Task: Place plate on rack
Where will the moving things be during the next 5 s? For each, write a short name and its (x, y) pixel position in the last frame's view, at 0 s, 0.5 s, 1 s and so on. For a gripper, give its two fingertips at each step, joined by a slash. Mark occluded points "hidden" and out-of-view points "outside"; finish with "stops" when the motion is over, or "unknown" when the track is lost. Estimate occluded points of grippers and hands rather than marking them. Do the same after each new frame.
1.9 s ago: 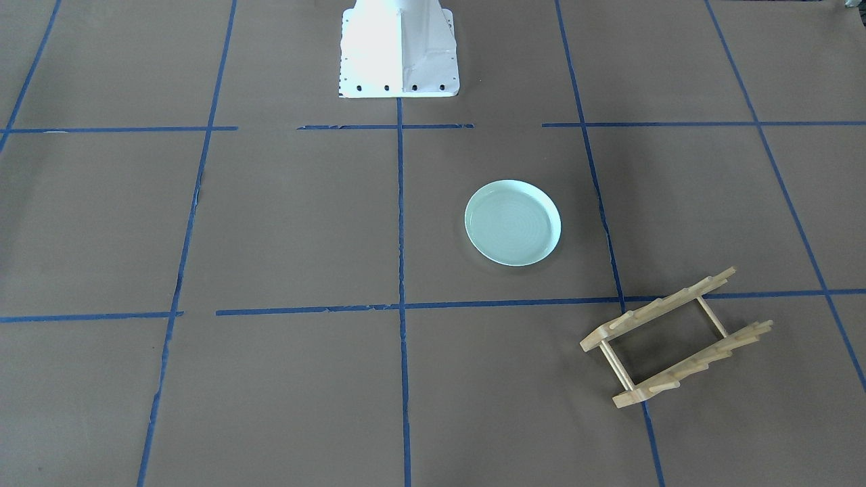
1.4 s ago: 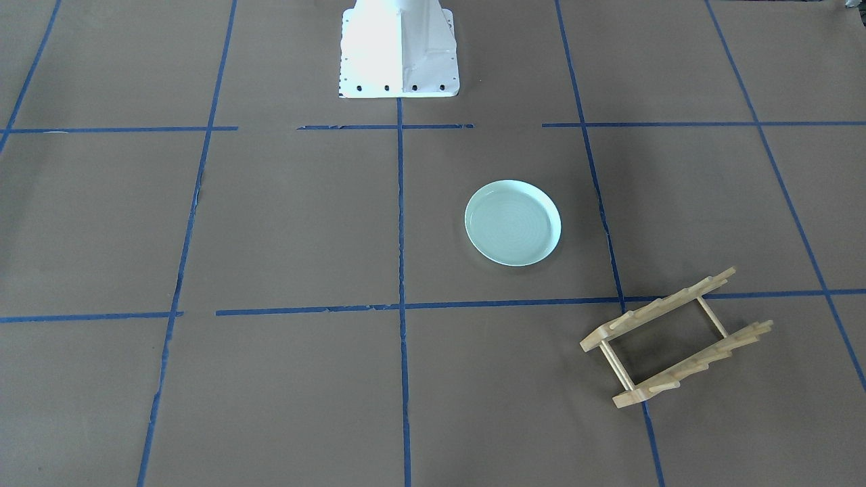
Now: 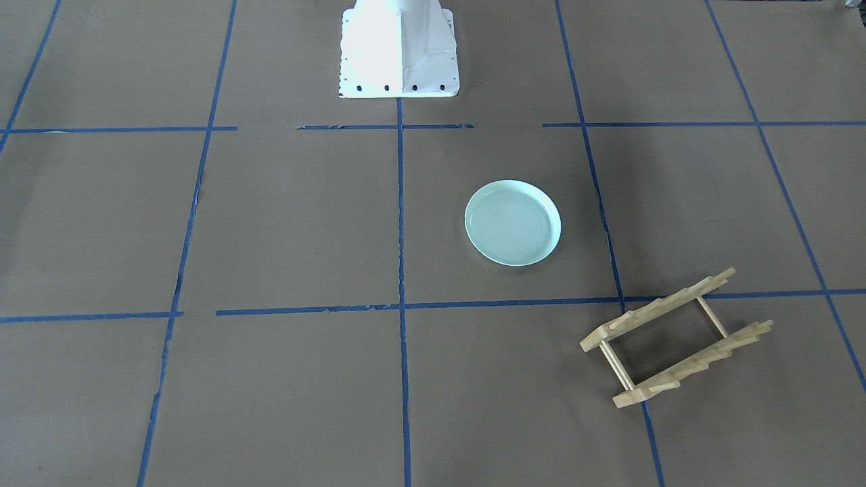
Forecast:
pale green plate: (513, 222) (513, 222) (513, 222) (513, 222) (513, 222) (514, 228) (515, 234) (527, 245) (581, 272) (635, 300) (689, 313)
robot's left gripper: outside (861, 212)/(817, 201) (720, 223)/(680, 226) (574, 221)/(533, 234) (510, 232)/(469, 248) (496, 237)/(458, 251) (481, 243)/(469, 247) (471, 249)/(469, 250) (509, 259)/(507, 259) (600, 262)/(599, 261) (692, 287)/(691, 286)

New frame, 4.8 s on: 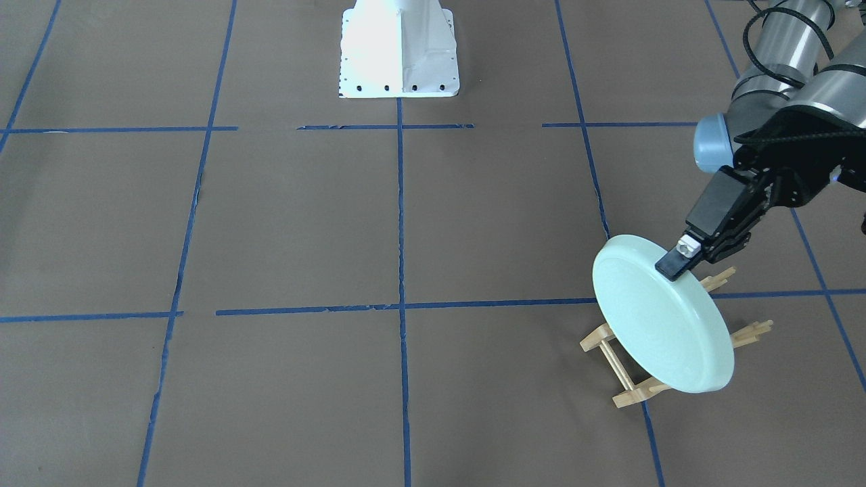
pale green plate: (663, 314) (716, 312) (730, 318) (723, 327) (716, 337) (707, 339) (697, 341) (687, 342) (678, 343) (672, 343) (670, 343)
robot's left gripper: (656, 277)/(655, 276) (729, 281)/(729, 280) (738, 289)/(738, 288) (733, 304)/(733, 304) (716, 314)/(716, 314) (697, 316)/(696, 316) (683, 318)/(682, 317) (680, 321)/(680, 320) (669, 324)/(669, 323) (669, 325)/(666, 321) (721, 330)/(707, 308)

